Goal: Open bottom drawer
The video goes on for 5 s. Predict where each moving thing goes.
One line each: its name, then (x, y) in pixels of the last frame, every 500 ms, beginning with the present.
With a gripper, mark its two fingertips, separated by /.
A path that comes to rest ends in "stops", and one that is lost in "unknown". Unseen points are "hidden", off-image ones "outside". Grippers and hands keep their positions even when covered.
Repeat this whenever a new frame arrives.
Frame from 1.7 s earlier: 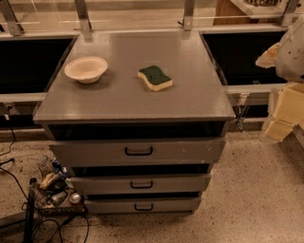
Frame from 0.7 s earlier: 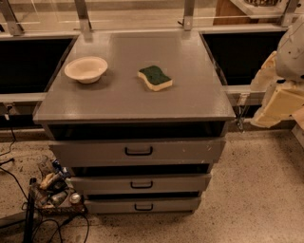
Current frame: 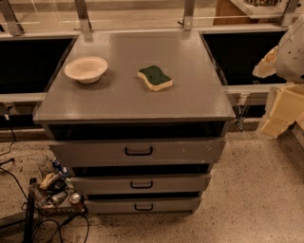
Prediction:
robot gripper with yellow fingers: (262, 135)/(255, 73) (259, 131)/(254, 77) (256, 121)/(253, 86) (254, 109)/(253, 96) (250, 114)/(250, 109) (243, 130)/(244, 127) (236, 153)/(236, 149) (226, 177)/(226, 173) (220, 191)/(221, 187) (214, 198)/(215, 194) (207, 206)/(207, 203)

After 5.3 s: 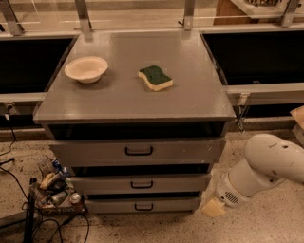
robot gripper with yellow fingers: (202, 211)/(203, 208) (197, 216)/(197, 213) (194, 212)/(195, 209) (190, 208)/(191, 205) (188, 208)/(189, 205) (185, 211)/(186, 208) (181, 218)/(181, 215) (181, 218)/(182, 215) (181, 217)/(181, 215) (179, 216)/(180, 214) (178, 218)/(179, 215)

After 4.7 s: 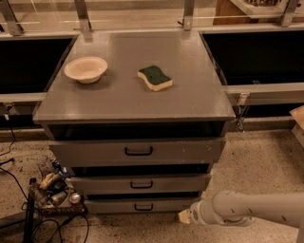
robot gripper with yellow fingers: (179, 216)/(180, 214) (178, 219)/(178, 216) (177, 222)/(177, 219) (176, 223)/(177, 220) (176, 221)/(176, 218) (176, 218)/(176, 216) (175, 215)/(176, 213) (175, 214)/(176, 211) (172, 218)/(176, 209) (168, 222)/(176, 206) (166, 221)/(175, 206)

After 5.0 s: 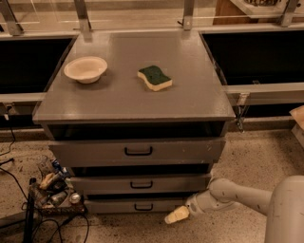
robot gripper with yellow fingers: (166, 221)/(175, 206) (166, 220)/(172, 206) (166, 218)/(170, 206) (165, 217)/(169, 206) (165, 217)/(169, 207) (164, 217)/(169, 207) (163, 215)/(169, 206) (163, 214)/(169, 205) (162, 213)/(169, 202) (161, 212)/(169, 200) (158, 211)/(168, 198)

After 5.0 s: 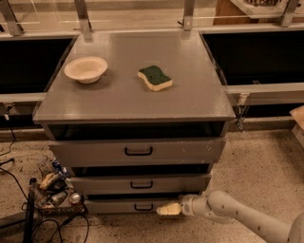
robot gripper with yellow fingers: (158, 211)/(168, 198) (155, 207)/(165, 196) (153, 206)/(164, 196) (152, 206)/(163, 196) (152, 205)/(162, 196) (150, 206)/(161, 196) (152, 210)/(163, 198) (155, 213)/(166, 200) (155, 211)/(166, 199) (154, 209)/(166, 198) (153, 209)/(165, 198)

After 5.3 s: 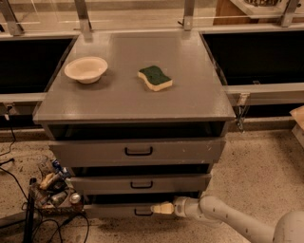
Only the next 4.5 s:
robot gripper with yellow fingers: (152, 209)/(164, 198) (154, 212)/(165, 200) (158, 215)/(169, 202) (161, 218)/(171, 204) (161, 215)/(171, 203) (158, 213)/(169, 201) (157, 212)/(168, 201) (156, 213)/(167, 201) (154, 214)/(166, 200) (153, 214)/(166, 199)

